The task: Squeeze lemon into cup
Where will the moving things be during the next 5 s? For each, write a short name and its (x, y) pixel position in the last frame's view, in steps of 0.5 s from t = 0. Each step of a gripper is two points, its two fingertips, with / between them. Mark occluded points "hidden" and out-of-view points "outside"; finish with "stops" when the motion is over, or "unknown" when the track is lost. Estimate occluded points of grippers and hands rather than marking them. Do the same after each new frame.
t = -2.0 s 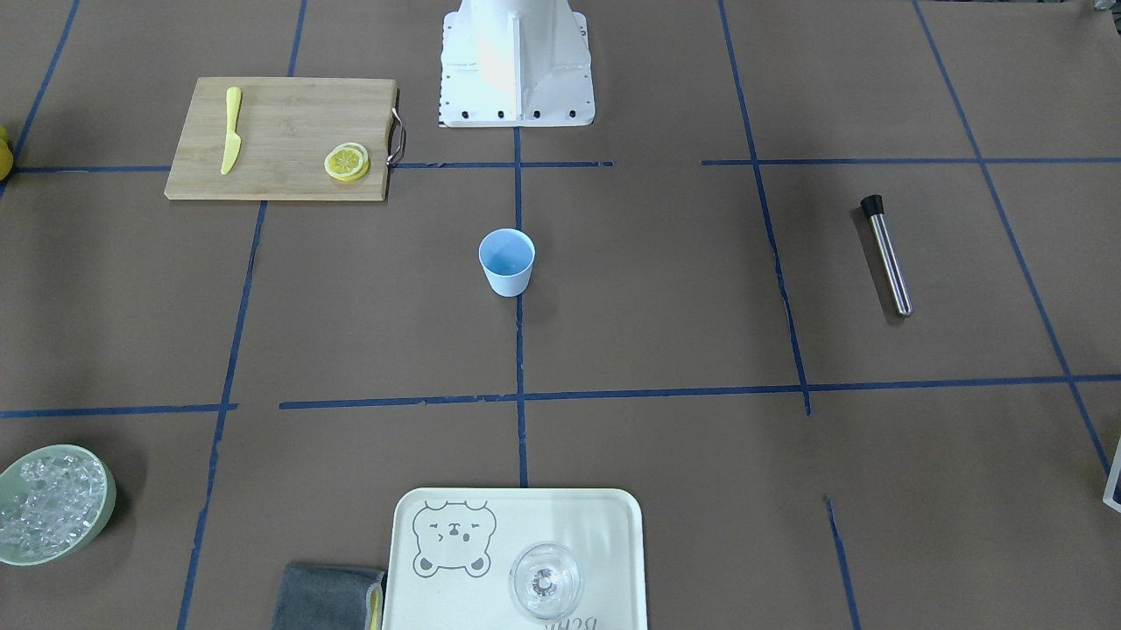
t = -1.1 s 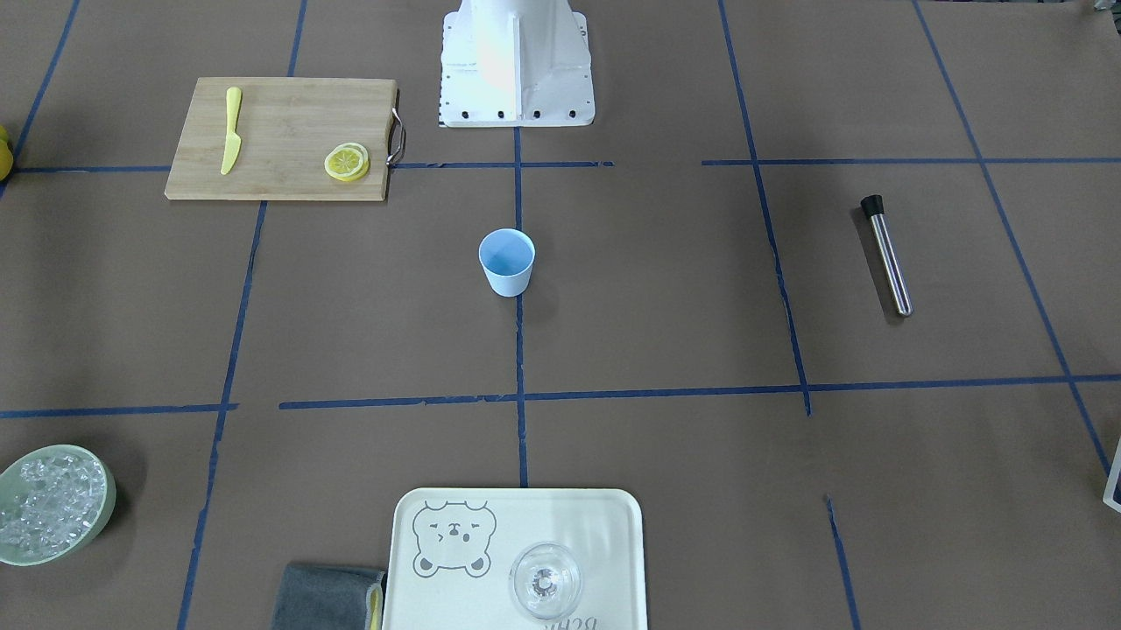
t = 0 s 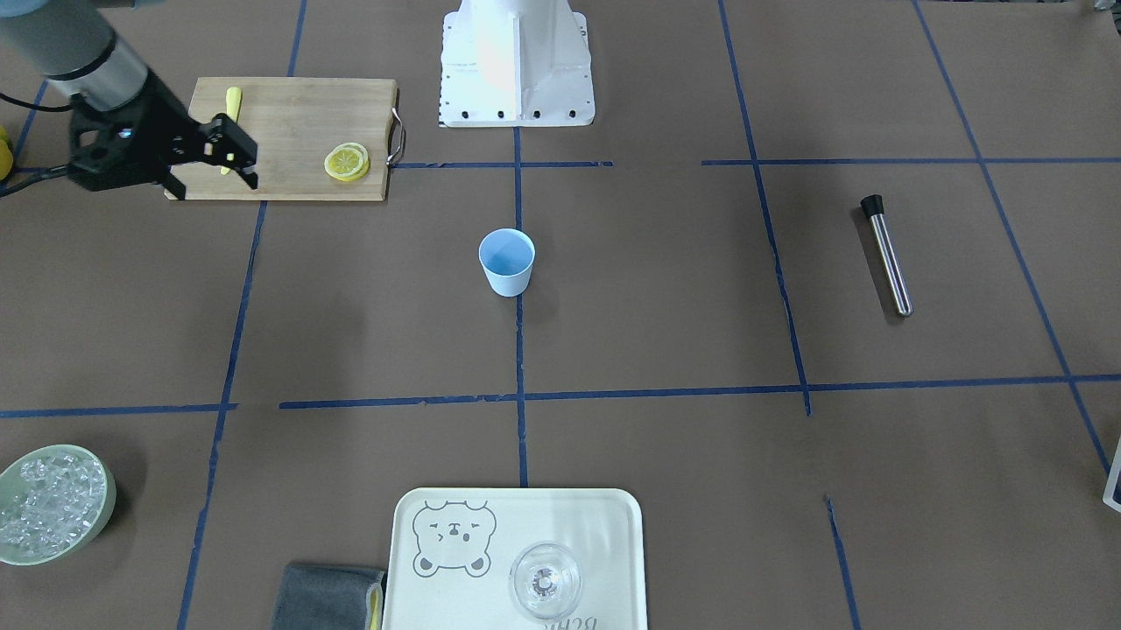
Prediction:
lemon slice: (345, 163) (345, 163) (345, 163) (345, 163) (346, 163) (347, 164) (349, 164) (347, 164) (346, 165) (351, 168) (375, 174)
robot's right gripper: (250, 186)/(183, 196) (358, 150)/(299, 153) (377, 154)/(321, 155) (377, 161)/(322, 161) (376, 164)/(323, 164) (369, 167)/(332, 168) (368, 165)/(332, 166) (365, 163)/(334, 163) (361, 163)/(335, 164) (362, 161)/(335, 162) (388, 161)/(358, 163)

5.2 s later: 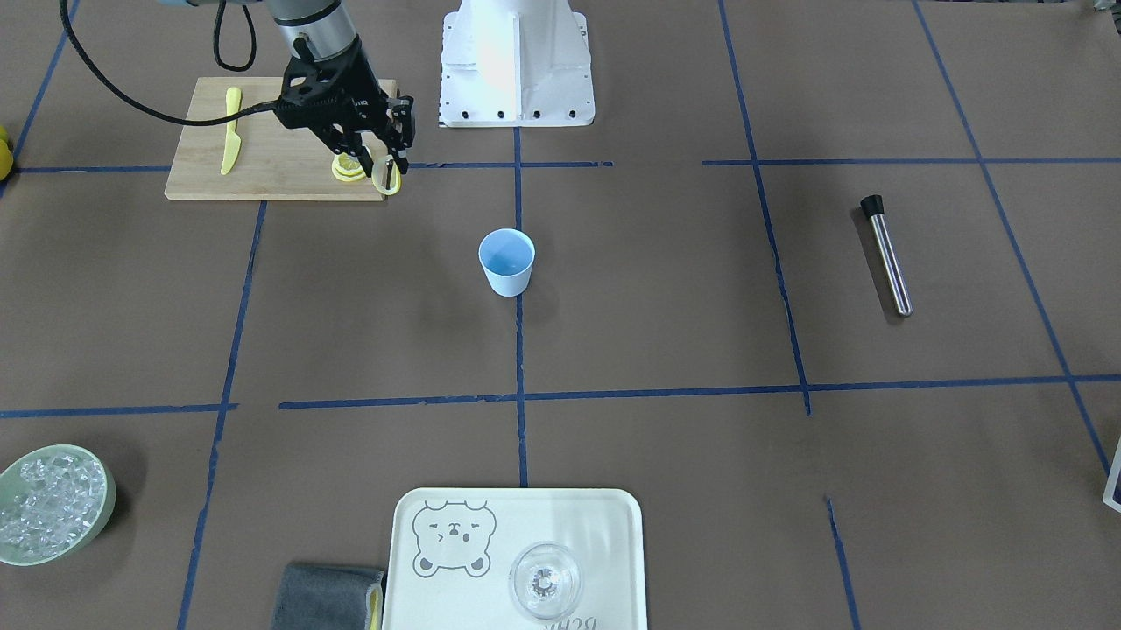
lemon slice: (385, 177) (445, 212) (503, 246) (507, 237) (507, 247) (507, 260) stops
robot's left gripper: outside outside outside outside outside outside outside/(1099, 241) (1023, 280)/(964, 273) (944, 278)/(890, 277) (922, 283)/(872, 281) (907, 284)/(873, 282)
robot's right gripper: (404, 174)/(375, 176) (467, 224)/(436, 225) (522, 246)/(488, 245) (530, 239)/(492, 239) (530, 239)/(488, 238) (527, 236)/(468, 234) (441, 236)/(380, 237) (324, 256)/(258, 260) (286, 261)/(218, 267) stops

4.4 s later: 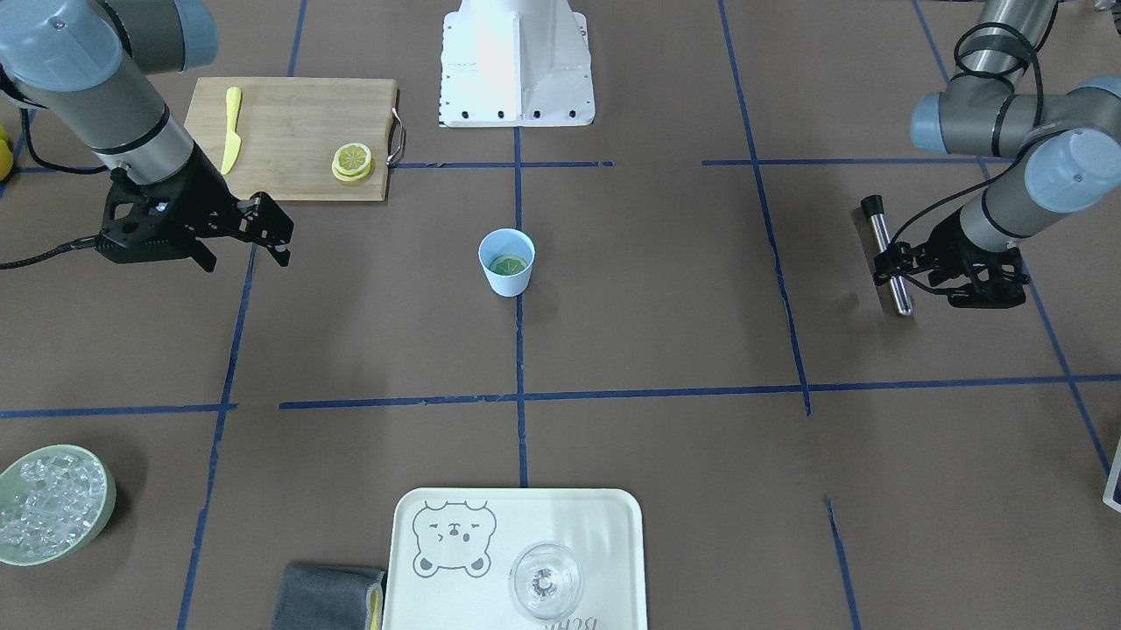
steel muddler with black tip: (886, 256) (879, 254) (873, 252) (866, 250) (776, 235) (676, 219) (587, 213) (526, 224) (503, 230) (503, 237) (504, 244)
robot's left gripper: (928, 283)/(876, 281) (912, 283)/(870, 281) (902, 288)/(886, 288) (879, 281)/(861, 277) (790, 259)/(771, 249) (672, 230)/(654, 213) (587, 218)/(566, 202) (530, 229)/(506, 217) (503, 230)/(482, 219) (500, 233)/(480, 222) (505, 246)/(485, 236)
robot's right gripper: (284, 262)/(216, 267) (284, 262)/(216, 267) (285, 261)/(217, 266) (286, 257)/(218, 262) (266, 245)/(198, 251) (213, 244)/(142, 252) (162, 249)/(89, 258) (136, 256)/(62, 265) stops

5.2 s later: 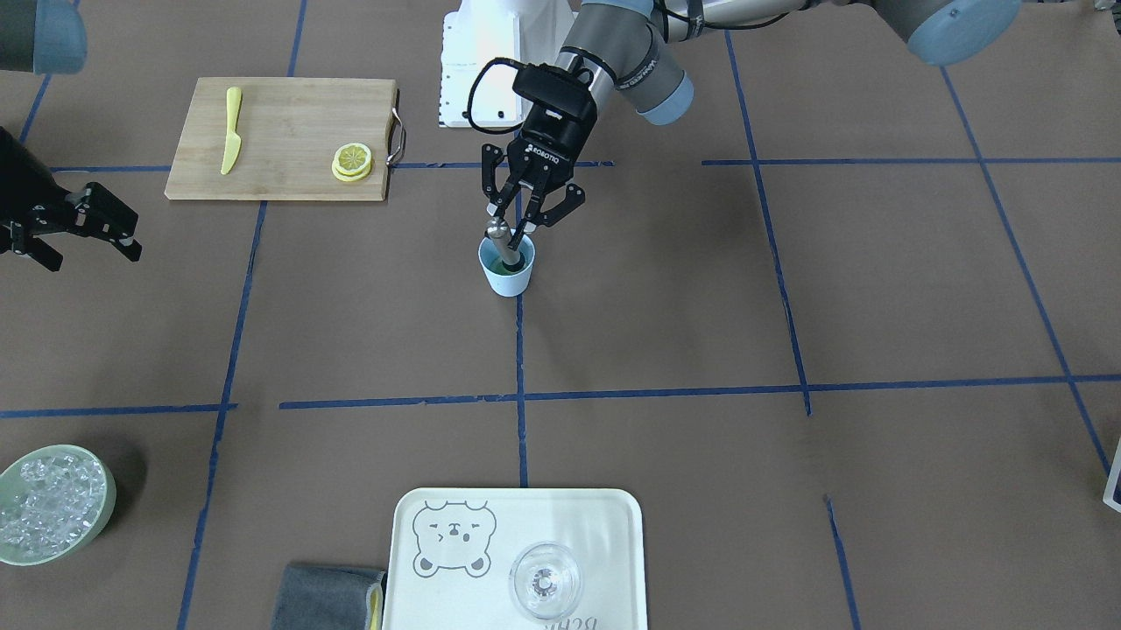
steel muddler with black tip: (504, 247) (503, 247) (504, 230) (507, 212) (541, 223) (640, 276) (742, 268) (843, 260) (889, 259) (909, 262) (911, 263)
robot's left gripper: (505, 249)/(485, 239) (504, 251)/(484, 241) (500, 244)/(480, 234) (497, 200)/(474, 187) (537, 218)/(512, 206) (650, 298)/(627, 287) (805, 325)/(783, 316) (874, 290)/(854, 285) (905, 290)/(886, 288) (921, 291)/(902, 291) (925, 288)/(907, 289)
robot's right gripper: (136, 256)/(62, 265) (136, 256)/(62, 265) (136, 256)/(62, 265) (137, 255)/(64, 264) (140, 254)/(66, 263) (141, 254)/(68, 264) (144, 253)/(70, 263) (162, 253)/(89, 264) (187, 251)/(117, 259) stops

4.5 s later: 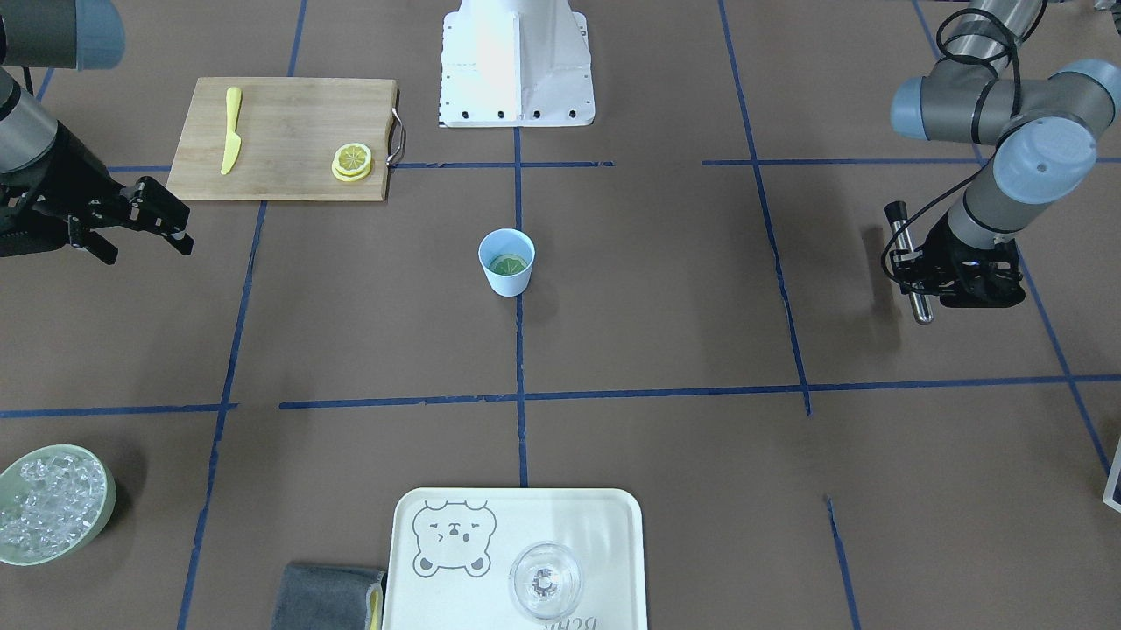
robot's left gripper: (921, 291)/(902, 291) (925, 288)/(907, 289) (926, 289)/(908, 290) (927, 290)/(909, 292) (928, 292)/(909, 294) (927, 293)/(909, 294) (938, 294)/(904, 295) (1050, 285)/(990, 283) outside/(1100, 245) outside outside
robot's right gripper: (188, 250)/(118, 258) (188, 250)/(118, 258) (188, 250)/(118, 258) (188, 250)/(117, 258) (188, 250)/(118, 258) (190, 250)/(119, 259) (208, 246)/(139, 256) (214, 243)/(145, 254) (135, 244)/(61, 257) (13, 237)/outside outside

